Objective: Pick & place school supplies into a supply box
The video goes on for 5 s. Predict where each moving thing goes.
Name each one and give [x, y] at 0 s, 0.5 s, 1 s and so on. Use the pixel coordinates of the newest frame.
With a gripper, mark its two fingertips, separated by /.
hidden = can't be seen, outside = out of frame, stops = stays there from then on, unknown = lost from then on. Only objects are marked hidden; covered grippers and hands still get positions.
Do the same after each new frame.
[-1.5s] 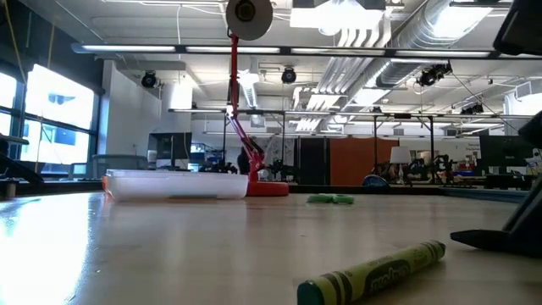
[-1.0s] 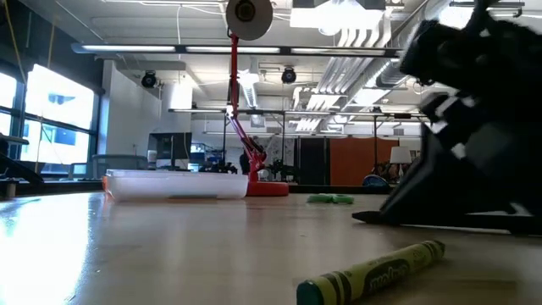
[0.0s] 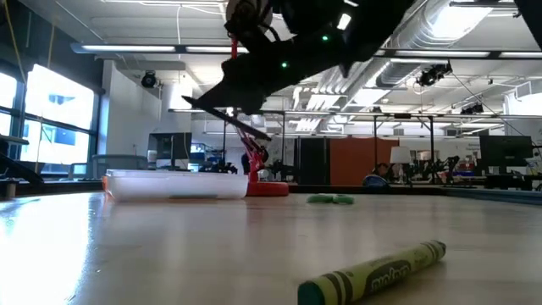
black pen: [227, 118] [213, 150] [199, 181] [194, 194] stops
green Crayola crayon: [373, 274] [371, 274] [368, 273] [368, 273] [368, 273] [368, 273] [368, 273] [348, 252] [315, 217] [282, 182] [211, 131]
robot's right gripper: [197, 104]/[197, 104] [171, 142]/[172, 141] [155, 153]/[158, 149] [155, 111]/[154, 109] [275, 13]/[265, 24] [361, 39]/[332, 50] [384, 144]/[349, 146] [441, 256]/[393, 242] outside [324, 259]/[319, 256] [201, 96]/[201, 96]

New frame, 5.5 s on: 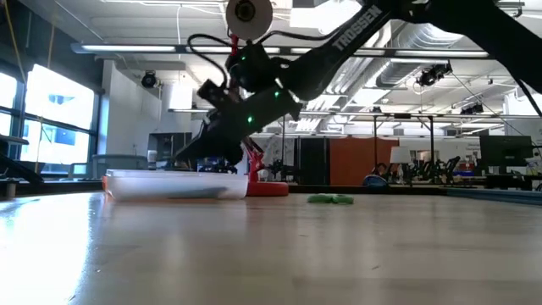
green-handled scissors: [330, 199] [330, 199] [330, 199] [330, 199] [330, 199] [330, 199] [331, 199] [335, 200] [302, 130] [232, 139] [210, 171]
robot's right gripper: [176, 155]/[176, 154] [175, 153]/[177, 150] [284, 128]/[285, 127] [352, 143]/[357, 144] [341, 165]/[347, 167] [340, 189]/[347, 190] [341, 200]/[347, 201] [347, 203]/[347, 203] [311, 137]/[311, 137] [241, 137]/[241, 137] [210, 172]/[210, 172]

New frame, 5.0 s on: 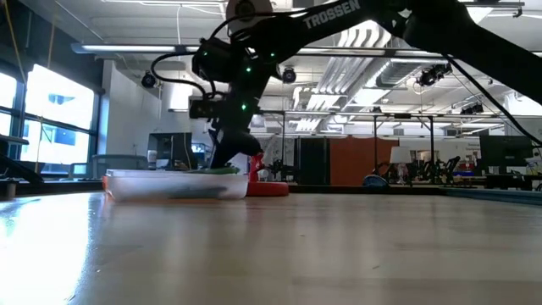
green-handled scissors: [210, 171] [208, 174] [207, 174] [207, 174] [207, 175] [207, 175] [207, 175] [205, 175] [202, 173] [200, 188] [202, 189]
robot's right gripper: [210, 172]/[210, 172] [206, 171]/[206, 171] [204, 174]/[204, 174] [205, 177]/[205, 177] [204, 175]/[204, 175] [209, 176]/[209, 176] [207, 175]/[207, 175] [203, 174]/[203, 174] [199, 170]/[199, 170] [202, 174]/[204, 172] [221, 177]/[221, 177]

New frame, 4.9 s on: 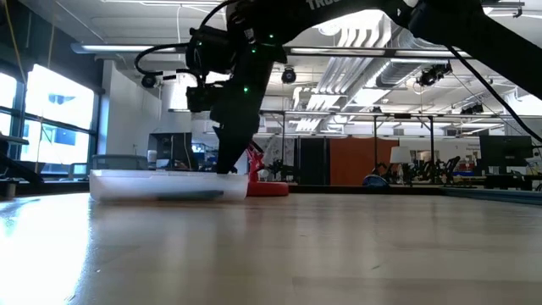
black pen: [190, 196] [200, 197] [248, 202] [258, 202] [258, 202] [258, 202] [258, 202] [260, 202] [262, 202] [263, 202] [286, 204]
green-handled scissors: [200, 188] [208, 190] [254, 198] [264, 198] [264, 198] [264, 198] [264, 198] [266, 199] [268, 199] [269, 199] hidden
translucent supply box with orange lid: [169, 186] [176, 186] [216, 189] [223, 190] [223, 190] [223, 190] [223, 190] [224, 190] [225, 190] [226, 190] [241, 189]
robot's left gripper: outside outside outside outside outside outside outside [157, 107]/[157, 107] [153, 169]/[153, 169] [172, 191]/[173, 191] [194, 179]/[194, 179]
robot's right gripper: [219, 179]/[220, 178] [230, 180]/[230, 179] [304, 181]/[301, 182] [272, 115]/[269, 116] [284, 104]/[279, 107] [300, 69]/[298, 71] [310, 96]/[308, 98] [298, 105]/[298, 105] [276, 175]/[276, 175] [278, 188]/[278, 188] [290, 210]/[290, 210]

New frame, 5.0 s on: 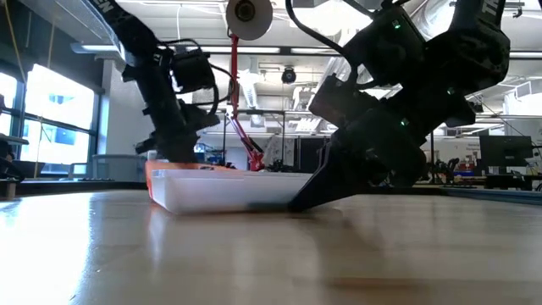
black pen: [286, 204] [296, 204] [299, 204] [294, 205] [283, 205] [273, 206] [273, 206] [270, 206] [261, 206] stops
green-handled scissors: hidden hidden hidden hidden hidden [286, 202] [286, 202] [284, 202] [276, 203] stops
translucent supply box with orange lid: [241, 189] [254, 170] [257, 165] [256, 166] [251, 173] [246, 179] [246, 179] [245, 180] stops
robot's left gripper: [194, 179]/[194, 179] [217, 145]/[217, 145] [237, 94]/[238, 93] [234, 89]/[235, 88] [240, 119]/[241, 118] [243, 120]/[244, 120] [233, 119]/[233, 119] [183, 151]/[184, 151] [175, 165]/[176, 165] [197, 116]/[197, 115] [122, 11]/[122, 9]
robot's right gripper: [290, 210]/[290, 210] [294, 215]/[294, 215] [297, 218]/[297, 218] [296, 208]/[296, 208] [324, 178]/[324, 178] outside [280, 79]/[280, 79] [284, 160]/[284, 160] [283, 160]/[283, 160] [281, 148]/[281, 148] outside

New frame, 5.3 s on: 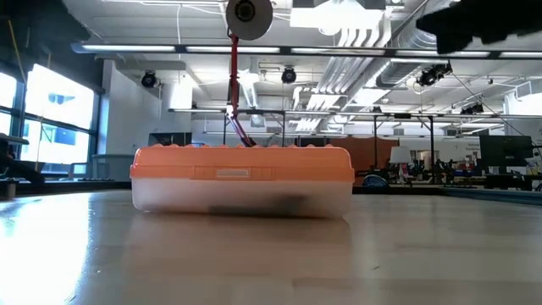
robot's left gripper: [92, 35]/[89, 31] [108, 49]/[106, 46] [96, 60]/[91, 57] [85, 78]/[79, 75] [72, 65]/[64, 63] [53, 41]/[42, 39] [64, 59]/[54, 56] stops
robot's right gripper: [418, 17]/[418, 17] [449, 25]/[449, 25] [449, 41]/[449, 41] stops

